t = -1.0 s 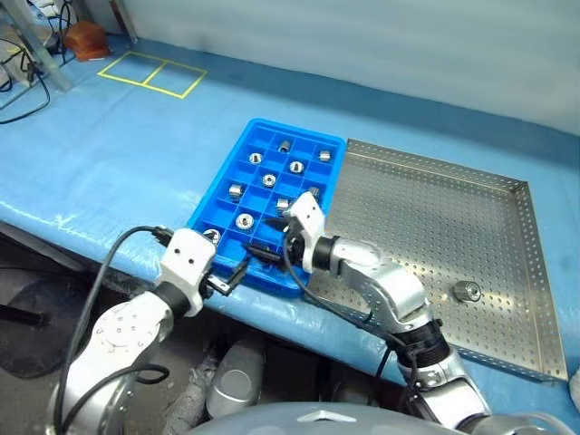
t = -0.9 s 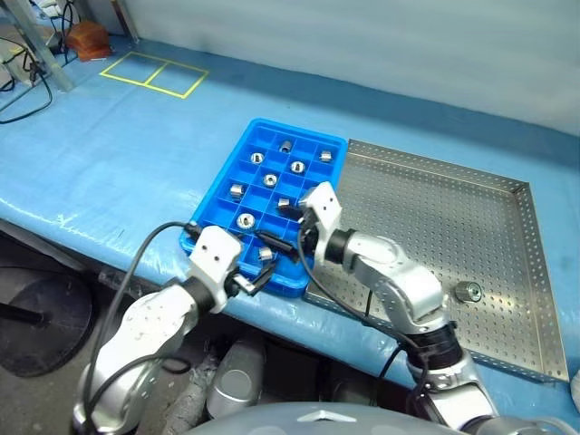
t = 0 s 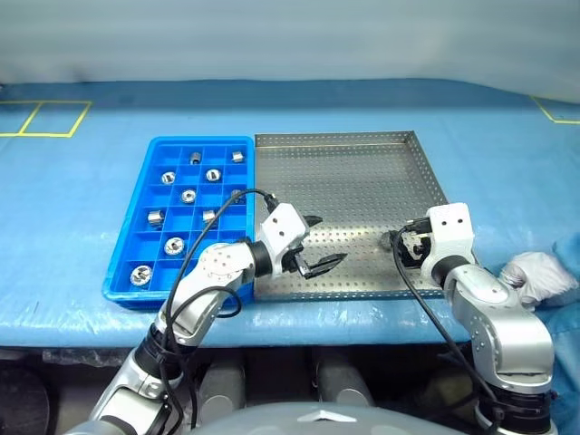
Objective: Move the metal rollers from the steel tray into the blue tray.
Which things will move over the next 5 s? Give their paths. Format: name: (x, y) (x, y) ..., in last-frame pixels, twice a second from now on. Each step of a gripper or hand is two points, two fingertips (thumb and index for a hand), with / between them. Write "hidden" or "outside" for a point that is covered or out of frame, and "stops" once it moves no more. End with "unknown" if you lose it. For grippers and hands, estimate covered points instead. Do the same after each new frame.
metal roller: (391, 240) (390, 239) (389, 237) (382, 235) (324, 210) (268, 211) (263, 241) (260, 242) (251, 244) (243, 245) hidden
metal roller: (208, 217) (208, 217) (208, 217) (208, 217) (217, 215) (243, 209) hidden hidden (359, 230) (349, 227) (350, 224)
left gripper: (347, 255)/(323, 219) (343, 255)/(318, 220) (338, 255)/(313, 221) (331, 253)/(305, 221) (305, 254)/(277, 222) (252, 253)/(218, 227) (255, 252)/(222, 225) (267, 242)/(234, 215) (286, 227)/(254, 201) (288, 213)/(254, 190) (295, 220)/(263, 194)
right gripper: (392, 247)/(407, 230) (389, 244)/(402, 230) (385, 241)/(397, 229) (376, 238)/(388, 227) (317, 212)/(331, 203) (262, 213)/(275, 202) (262, 227)/(282, 209) (300, 218)/(320, 203) (360, 216)/(387, 205) (369, 221)/(404, 208) (345, 219)/(377, 209)
white-gloved human hand: (504, 288)/(499, 279) (505, 293)/(497, 283) (506, 298)/(494, 286) (508, 303)/(492, 290) (519, 304)/(505, 294) (291, 155)/(285, 152) (249, 217)/(237, 204) (329, 217)/(323, 207) (510, 282)/(498, 270) (546, 306)/(534, 293) outside

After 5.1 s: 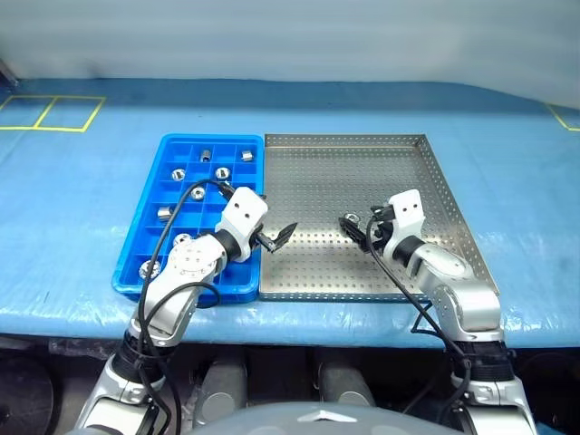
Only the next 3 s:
metal roller: (351, 223) (354, 218) (316, 203) (258, 200) (241, 207) (223, 215) (214, 218)
left gripper: (297, 223)/(266, 196) (292, 229)/(260, 204) (274, 241)/(240, 219) (260, 247)/(226, 226) (277, 234)/(245, 211) (295, 221)/(264, 195) (303, 216)/(273, 189)
right gripper: (339, 218)/(370, 208) (339, 216)/(360, 209) (299, 205)/(320, 194) (267, 206)/(287, 190) (305, 213)/(332, 195) (344, 220)/(376, 200) (354, 227)/(389, 203)

